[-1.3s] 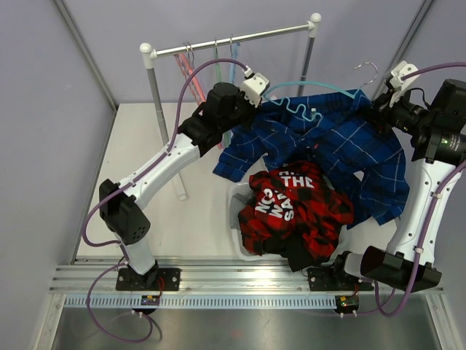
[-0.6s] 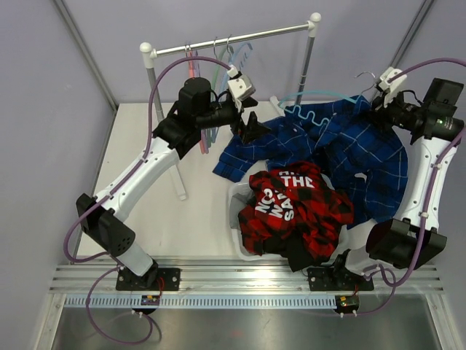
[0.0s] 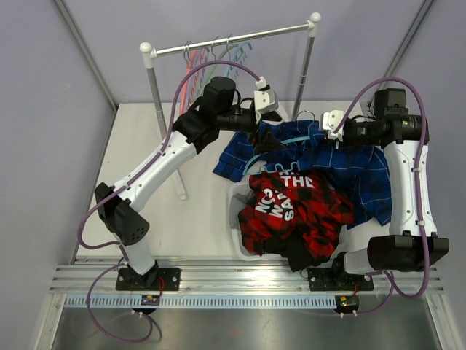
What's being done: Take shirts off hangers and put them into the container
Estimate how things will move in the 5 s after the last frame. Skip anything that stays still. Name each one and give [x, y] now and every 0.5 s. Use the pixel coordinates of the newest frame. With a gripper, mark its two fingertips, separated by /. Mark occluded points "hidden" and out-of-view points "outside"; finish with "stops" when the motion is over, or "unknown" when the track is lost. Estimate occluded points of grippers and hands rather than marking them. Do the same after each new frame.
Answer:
blue plaid shirt: [322, 162] [321, 161] [321, 161] [320, 160] [317, 156] [318, 155] [319, 155] [320, 155] [318, 155] [315, 156] [313, 157]
teal hanger: [306, 150] [300, 148] [294, 146] [289, 143] [288, 136] [285, 135] [280, 136] [275, 136] [268, 132] [261, 128] [262, 133]
robot's left gripper: [280, 119]/[284, 145] [282, 137]/[284, 151] [283, 142]/[283, 144] [269, 139]/[269, 140] [271, 136]/[272, 137] [270, 135]/[271, 135] [265, 137]/[266, 138] [253, 139]/[254, 140] [230, 132]/[231, 134] [228, 130]/[229, 132] [237, 139]/[239, 141]
robot's right gripper: [319, 140]/[319, 137] [317, 139]/[318, 136] [316, 136]/[317, 130] [314, 126]/[326, 105] [293, 130]/[308, 121] [301, 120]/[317, 114] [306, 113]/[306, 113] [372, 97]/[372, 97] [358, 116]/[358, 116] [339, 141]/[340, 139] [338, 137]/[350, 114]

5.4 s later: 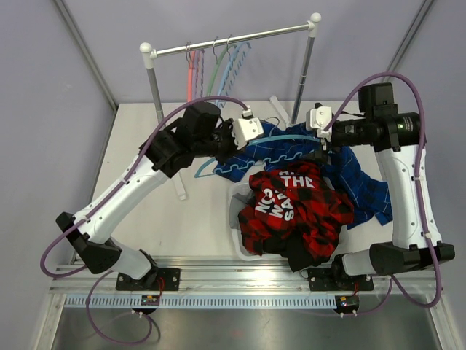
teal hanger: [267, 149] [267, 149] [267, 150] [279, 140] [313, 114] [307, 96] [299, 77] [290, 73] [284, 76] [283, 76] [279, 78]
robot's left gripper: [242, 148]/[243, 150] [239, 147]/[240, 150] [239, 147]/[239, 150] [209, 113]/[230, 148] [166, 115]/[197, 143] [181, 137]/[208, 162] [180, 145]/[206, 169] [182, 148]/[208, 171] [188, 149]/[212, 172] [206, 163]/[226, 185] [201, 171]/[221, 192]
robot's right gripper: [300, 156]/[300, 128] [285, 162]/[282, 138] [285, 151]/[284, 149] [287, 149]/[287, 146] [329, 127]/[331, 125] [333, 111]/[335, 110] [305, 83]/[307, 82] [289, 75]/[291, 74] [271, 88]/[288, 81] [321, 106]/[346, 91] [331, 134]/[348, 132]

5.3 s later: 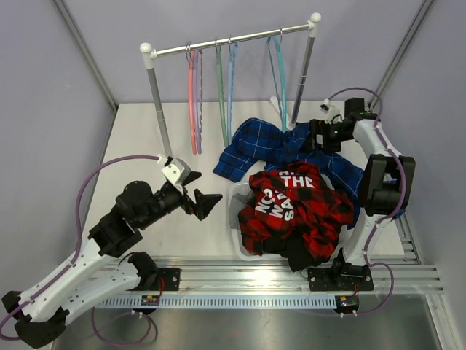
blue plaid shirt: [312, 160] [312, 160] [320, 152] [346, 117] [349, 96] [352, 91] [350, 96] [328, 105] [317, 125] [319, 132] [317, 145]
robot's left gripper: [201, 174]/[222, 194] [198, 176]/[219, 196] [193, 177]/[214, 196] [193, 177]/[214, 197] [230, 143]/[247, 171] [302, 135]/[316, 166] [317, 130]/[318, 130] [304, 53]/[304, 54] [298, 58]/[298, 59] [299, 146]/[299, 146] [295, 148]/[295, 148]
robot's right gripper: [302, 151]/[318, 153] [311, 159]/[315, 158] [337, 126]/[337, 126] [387, 39]/[387, 39] outside [382, 10]/[382, 10] [382, 19]/[382, 19] [375, 30]/[375, 30] [364, 37]/[364, 37] [365, 27]/[365, 27] [365, 30]/[365, 30]

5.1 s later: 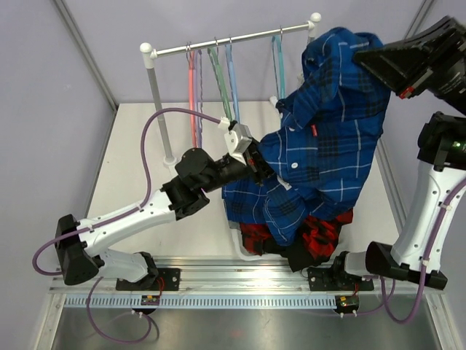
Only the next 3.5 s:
blue plaid shirt: [315, 149] [301, 186] [296, 197] [291, 205] [288, 209] stops
robot's left gripper: [294, 153]/[294, 154] [265, 163]/[282, 184] [221, 166]/[241, 188] [194, 172]/[215, 192] [190, 178]/[211, 197] [187, 178]/[209, 196] [155, 186]/[183, 192] [141, 190]/[170, 192]
robot's right gripper: [355, 51]/[355, 51] [303, 121]/[303, 121] [299, 158]/[299, 158] [279, 188]/[279, 188] [282, 190]/[286, 183] [292, 166]/[308, 146] [336, 127]/[369, 125] [344, 128]/[376, 128]

